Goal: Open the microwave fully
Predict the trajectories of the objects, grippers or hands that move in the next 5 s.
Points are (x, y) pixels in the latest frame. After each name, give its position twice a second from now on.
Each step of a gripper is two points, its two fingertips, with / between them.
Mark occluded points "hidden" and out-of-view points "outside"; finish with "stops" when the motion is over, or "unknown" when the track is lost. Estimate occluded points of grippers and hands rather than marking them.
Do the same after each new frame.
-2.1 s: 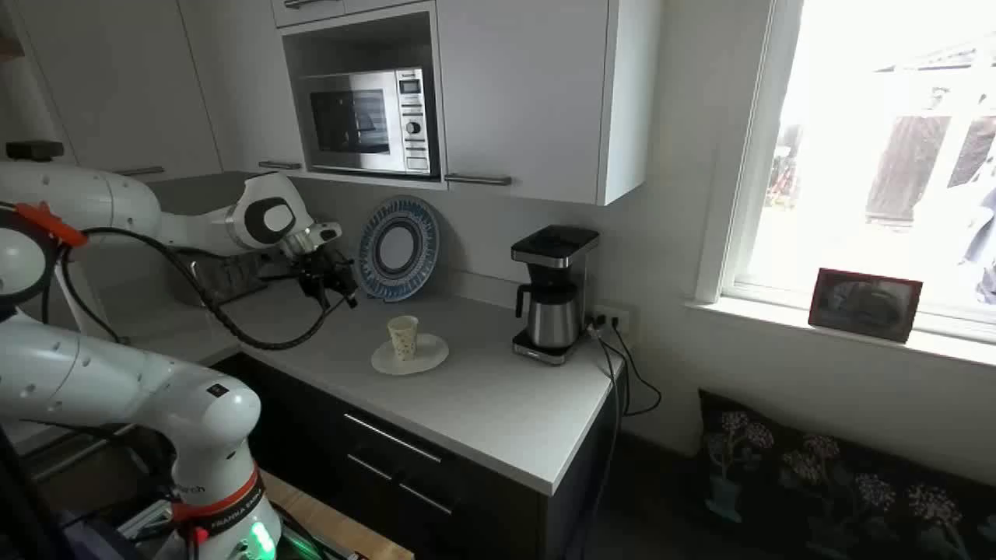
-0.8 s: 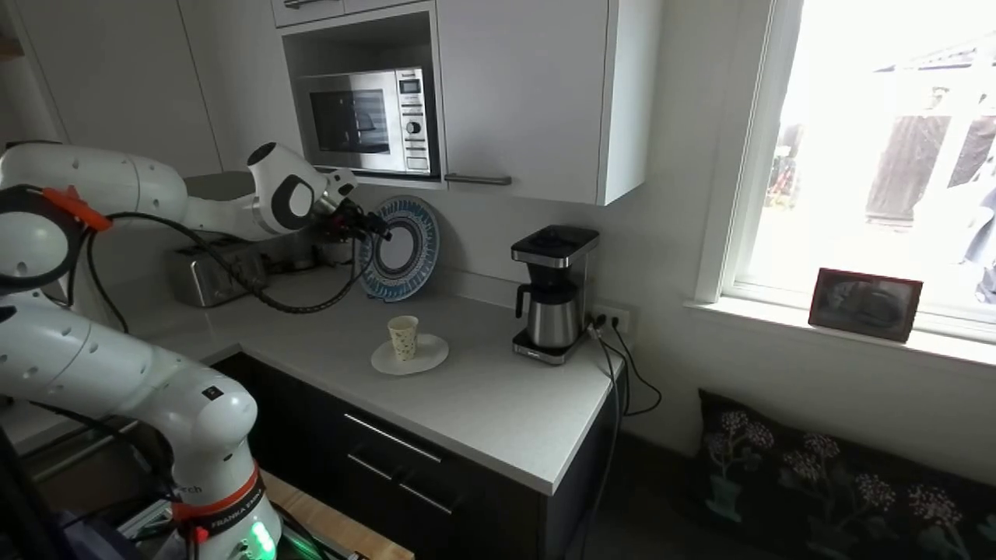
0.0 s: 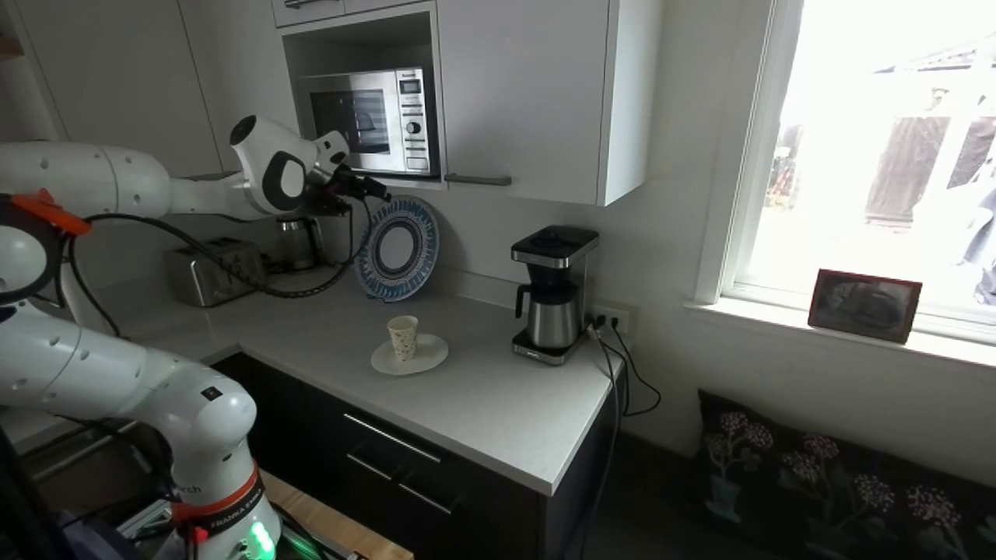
gripper: (390, 200)/(366, 200) (400, 180)/(378, 178) (400, 175)/(378, 173) (410, 165)/(387, 164) (416, 164)/(402, 163) (416, 167)/(415, 167) stops

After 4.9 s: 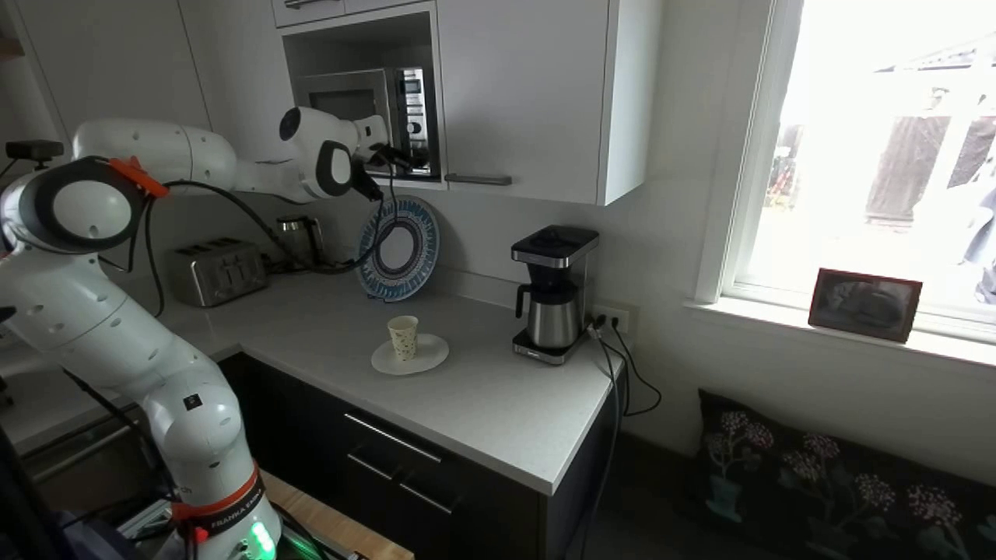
silver microwave door: (346, 121) (346, 121) (346, 121) (346, 121) (346, 121) (346, 121) (346, 121) (346, 121) (341, 122) (331, 123) (321, 123)
gripper: (420, 166)/(418, 165) (425, 168)/(413, 164) (422, 162)/(400, 158) (408, 160)/(384, 156) (397, 159)/(371, 155) (396, 156)/(368, 154) (401, 154)/(373, 154) (401, 156)/(372, 155) (389, 157)/(359, 156) (366, 160)/(334, 157) (337, 170)/(302, 164)

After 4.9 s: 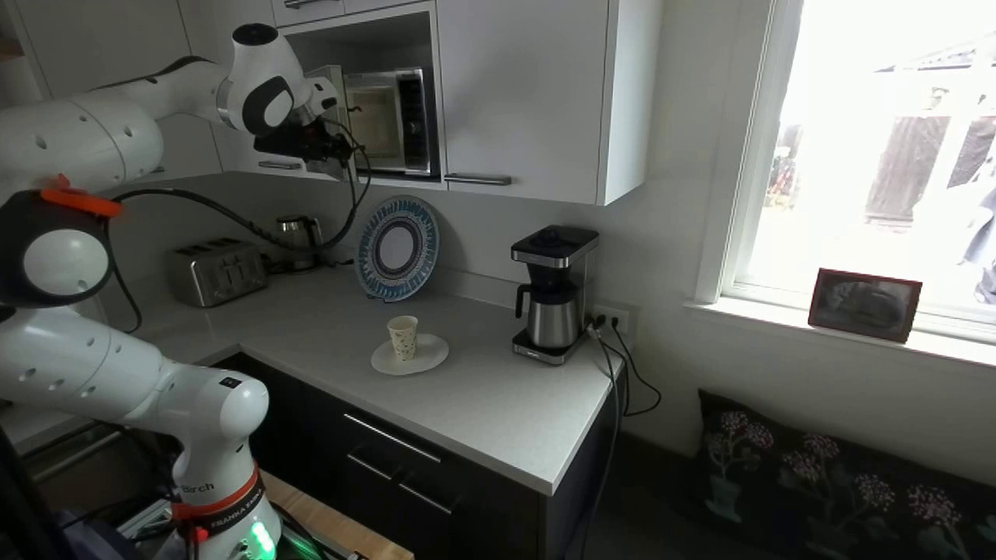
gripper: (346, 167)/(311, 162) (332, 161)/(296, 155) (358, 141)/(323, 140) (365, 139)/(331, 139) (386, 126)/(354, 127) (403, 142)/(380, 142) (403, 146)/(399, 146) (402, 153)/(402, 153) stops

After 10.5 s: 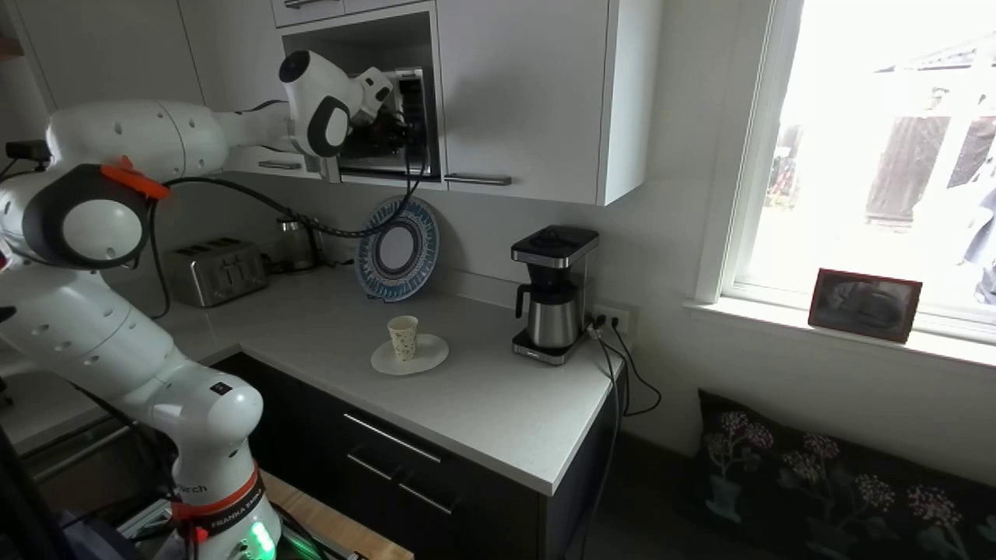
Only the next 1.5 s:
gripper: (416, 144)/(412, 145) (417, 132)/(395, 135) (404, 118)/(373, 123) (388, 115)/(357, 119)

